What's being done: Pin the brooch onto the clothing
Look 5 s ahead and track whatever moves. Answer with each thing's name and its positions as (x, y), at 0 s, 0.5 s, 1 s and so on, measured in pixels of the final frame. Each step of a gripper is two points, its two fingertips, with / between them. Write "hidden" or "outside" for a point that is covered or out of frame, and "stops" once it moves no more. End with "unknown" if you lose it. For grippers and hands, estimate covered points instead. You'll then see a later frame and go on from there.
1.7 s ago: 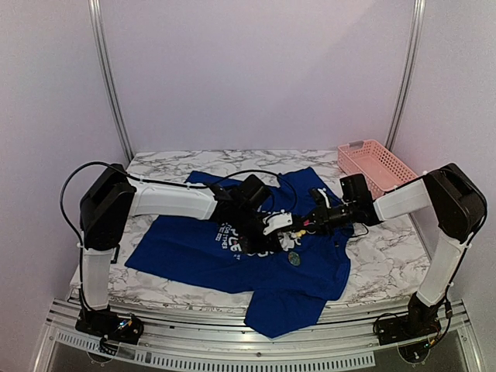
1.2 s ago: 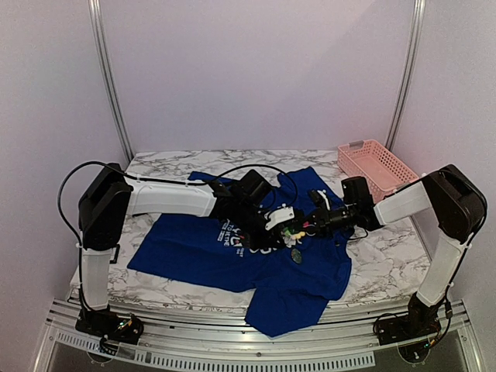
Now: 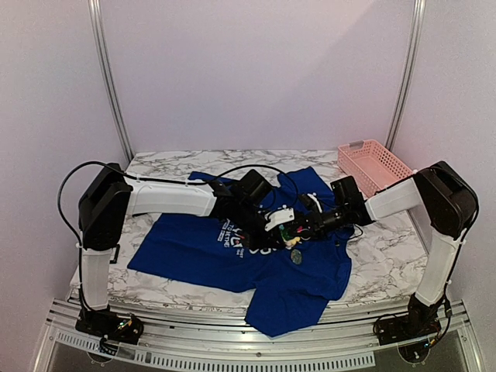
colorful flower brooch: (290, 235) (290, 236) (291, 238) (289, 242) (290, 244) (291, 244) (291, 245) (291, 247) (288, 250) (286, 251) (285, 252)
round green badge: (296, 257) (297, 258) (298, 259) (296, 261) (295, 258) (296, 254) (296, 254) (295, 261) (291, 271) stops
robot's left gripper: (284, 248)/(284, 248) (285, 247)/(285, 247) (287, 247)/(287, 247) (283, 252)/(283, 252) (283, 249)/(283, 249) (286, 241)/(286, 241) (288, 240)/(288, 240) (283, 227)/(284, 241) (273, 236)/(270, 250) (271, 259)/(270, 261) (273, 257)/(273, 257)
robot's right gripper: (289, 235)/(289, 235) (283, 242)/(284, 242) (283, 242)/(284, 242) (286, 244)/(286, 244) (285, 247)/(286, 248) (285, 250)/(286, 251) stops

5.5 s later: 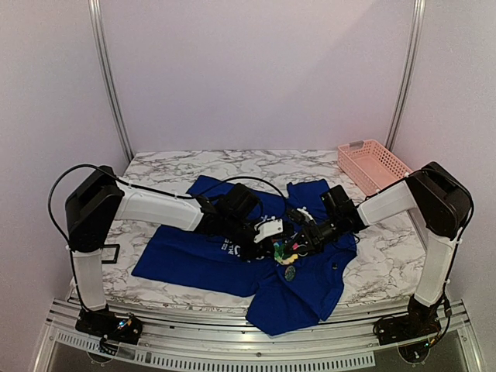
colorful flower brooch: (286, 253) (285, 253) (285, 254) (284, 255) (284, 256) (284, 257) (284, 261) (284, 263) (284, 263) (284, 261) (287, 255)
round green badge: (290, 273) (290, 273) (290, 273) (290, 273) (290, 274) (291, 275) (291, 278) (291, 279) (291, 280) (294, 272) (299, 264)
robot's left gripper: (276, 254)/(276, 254) (274, 254)/(274, 255) (277, 251)/(277, 252) (273, 243)/(272, 260) (278, 244)/(278, 258) (281, 251)/(282, 255) (280, 255)/(280, 255) (278, 258)/(278, 258) (279, 257)/(279, 257) (278, 257)/(278, 257) (282, 249)/(282, 249)
robot's right gripper: (285, 254)/(285, 255) (283, 255)/(284, 255) (286, 254)/(286, 254) (284, 256)/(285, 257) (284, 257)/(285, 257) (284, 257)/(285, 258) (284, 258)/(285, 259) (291, 246)/(297, 247) (313, 246)/(333, 247) (312, 228)/(313, 228) (309, 217)/(309, 217)

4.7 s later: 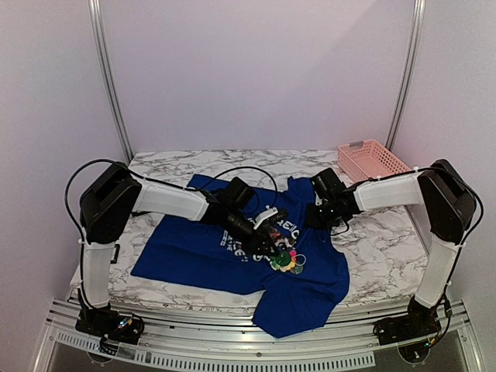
colorful flower brooch: (284, 260) (287, 253) (287, 250) (286, 248) (285, 247) (284, 247) (282, 247) (282, 248) stops
robot's left gripper: (278, 255)/(278, 255) (282, 243)/(282, 243) (281, 242)/(281, 242) (280, 243)/(280, 243) (278, 242)/(279, 243) (278, 242)/(278, 242) (277, 245)/(277, 245) stops
robot's right gripper: (311, 221)/(311, 221) (307, 214)/(310, 215) (300, 229)/(313, 225) (296, 261)/(307, 249) (289, 271)/(303, 259) (292, 261)/(294, 259) (290, 261)/(291, 260) (289, 257)/(292, 255) (285, 249)/(293, 243) (285, 267)/(291, 261) (285, 264)/(287, 262)

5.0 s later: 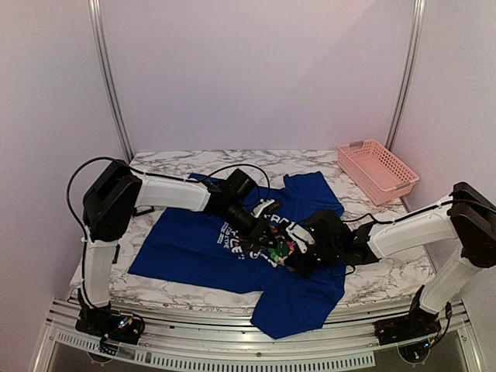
robot's left gripper: (276, 247)/(276, 247) (275, 248)/(276, 248) (277, 251)/(277, 251) (277, 251)/(277, 251) (276, 245)/(279, 254) (267, 238)/(264, 255) (276, 257)/(273, 270) (276, 258)/(275, 266) (277, 259)/(277, 264) (278, 256)/(278, 256) (279, 247)/(279, 247)
robot's right gripper: (285, 263)/(286, 262) (285, 263)/(287, 261) (292, 238)/(300, 234) (285, 254)/(288, 252) (286, 250)/(287, 250) (285, 254)/(286, 255) (286, 252)/(287, 253) (286, 251)/(286, 251) (286, 250)/(286, 250) (286, 245)/(286, 245) (289, 243)/(290, 244)

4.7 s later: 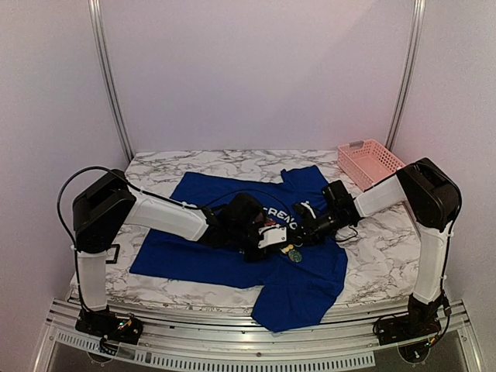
robot's left gripper: (278, 250)/(278, 250) (280, 246)/(280, 246) (280, 242)/(280, 242) (279, 239)/(280, 243) (277, 231)/(275, 237) (270, 261)/(267, 264) (266, 266)/(264, 268) (266, 266)/(261, 271) (272, 264)/(270, 266) (275, 259)/(271, 265) (277, 255)/(274, 259)
robot's right gripper: (287, 243)/(287, 243) (290, 243)/(290, 243) (291, 244)/(292, 244) (290, 247)/(290, 248) (288, 255)/(288, 255) stops

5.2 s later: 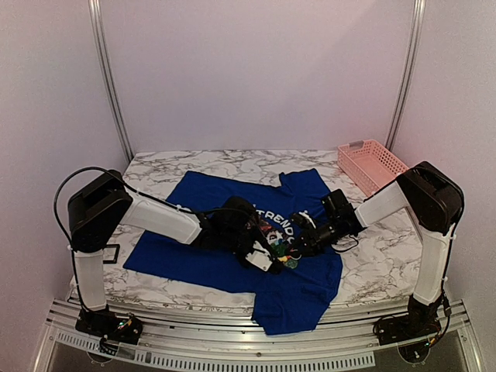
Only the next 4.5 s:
robot's left gripper: (277, 254)/(274, 259) (283, 244)/(281, 250) (273, 244)/(270, 256) (268, 253)/(268, 257) (275, 248)/(275, 248) (277, 241)/(277, 250) (271, 236)/(270, 255) (270, 249)/(263, 260) (272, 252)/(270, 259) (273, 255)/(271, 260)

